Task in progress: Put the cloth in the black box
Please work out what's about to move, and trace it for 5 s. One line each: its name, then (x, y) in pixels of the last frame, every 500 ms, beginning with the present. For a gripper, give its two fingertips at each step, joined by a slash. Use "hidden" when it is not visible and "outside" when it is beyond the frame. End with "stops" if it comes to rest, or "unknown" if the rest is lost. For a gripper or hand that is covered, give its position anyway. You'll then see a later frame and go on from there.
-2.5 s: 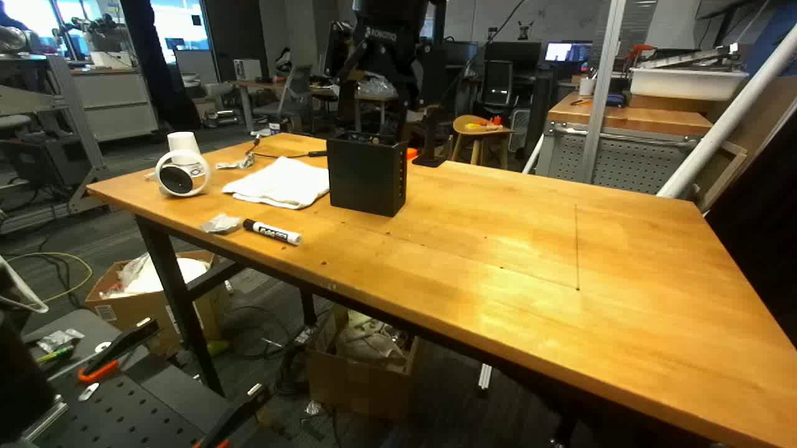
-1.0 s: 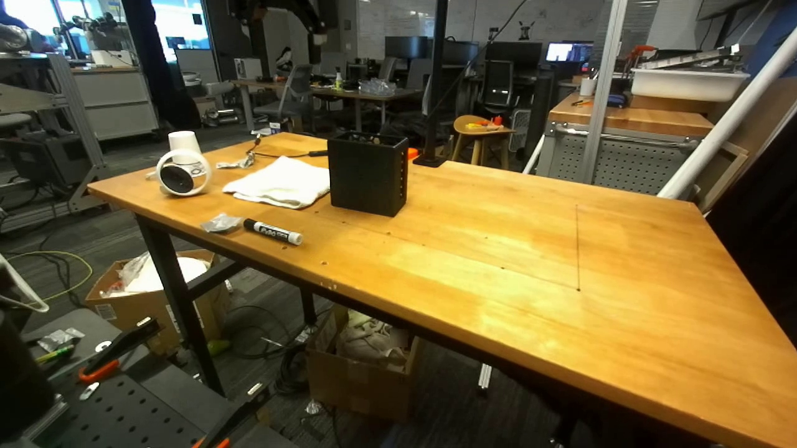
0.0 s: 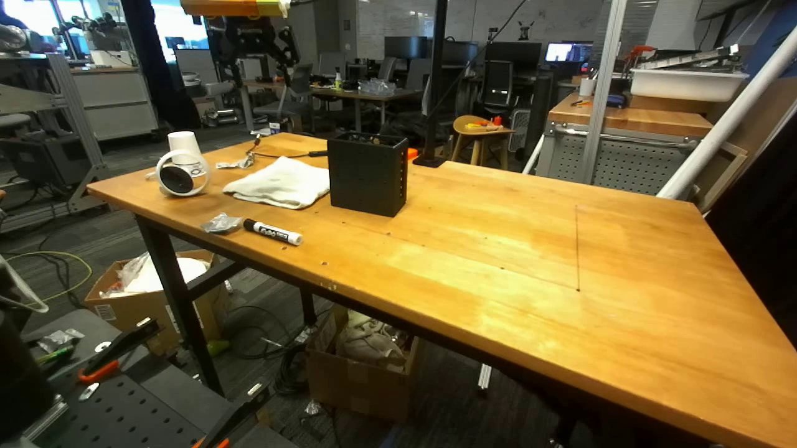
white cloth: (281, 183) (281, 183) (281, 183) (281, 184) (281, 189) (281, 191) (281, 175) (302, 113) (337, 97) (366, 118) (377, 135)
gripper: (288, 85)/(243, 87) (298, 138)/(257, 141) (301, 166)/(262, 171) (316, 183)/(278, 191) (302, 192)/(279, 195) (299, 200)/(288, 200) (293, 172)/(282, 170) (303, 95)/(291, 92) (347, 80)/(336, 78) (374, 114)/(363, 114) (384, 136)/(373, 136)

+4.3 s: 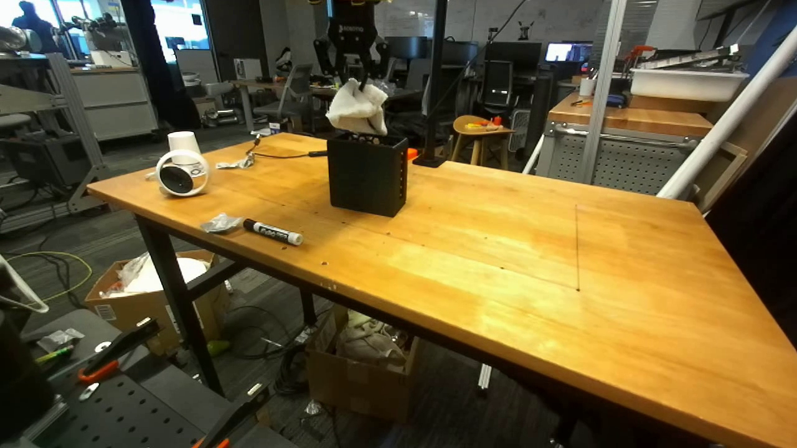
white cloth: (357, 107) (376, 130) (376, 138) (366, 146) (357, 152) (355, 150) (354, 141) stops
gripper: (362, 99)/(351, 99) (383, 126)/(372, 126) (379, 149)/(368, 148) (373, 161)/(362, 160) (358, 181)/(347, 179) (363, 171)/(348, 168) (385, 114)/(344, 109) (377, 90)/(331, 86) (361, 93)/(320, 89) (354, 101)/(339, 100) (355, 109)/(349, 108)

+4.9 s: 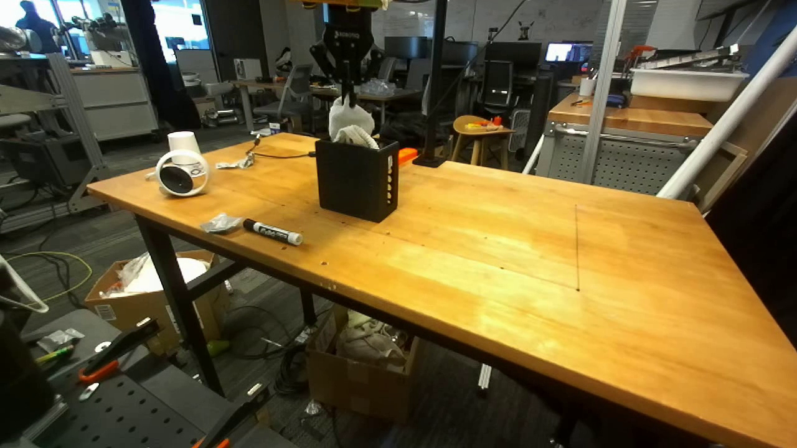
white cloth: (354, 141) (355, 155) (357, 169) (353, 175) (349, 181) stops
gripper: (354, 107)/(348, 106) (360, 125)/(353, 125) (360, 148)/(354, 147) (354, 174)/(348, 173) (345, 182)/(339, 182) (344, 176)/(332, 175) (358, 124)/(318, 119) (347, 68)/(302, 63) (318, 65)/(300, 63) (307, 77)/(303, 77) (322, 123)/(318, 122)

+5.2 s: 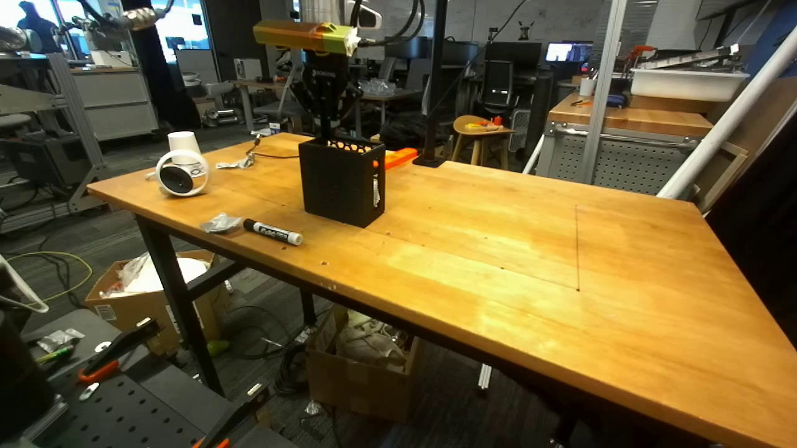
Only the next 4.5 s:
gripper: (331, 140)/(326, 139) (345, 162)/(340, 161) (350, 163)/(345, 162) (351, 164)/(346, 164) (354, 164)/(349, 163) (346, 168)/(342, 168) (339, 181)/(334, 180) (328, 192)/(324, 191) (329, 186)/(324, 185) (360, 112)/(355, 111)

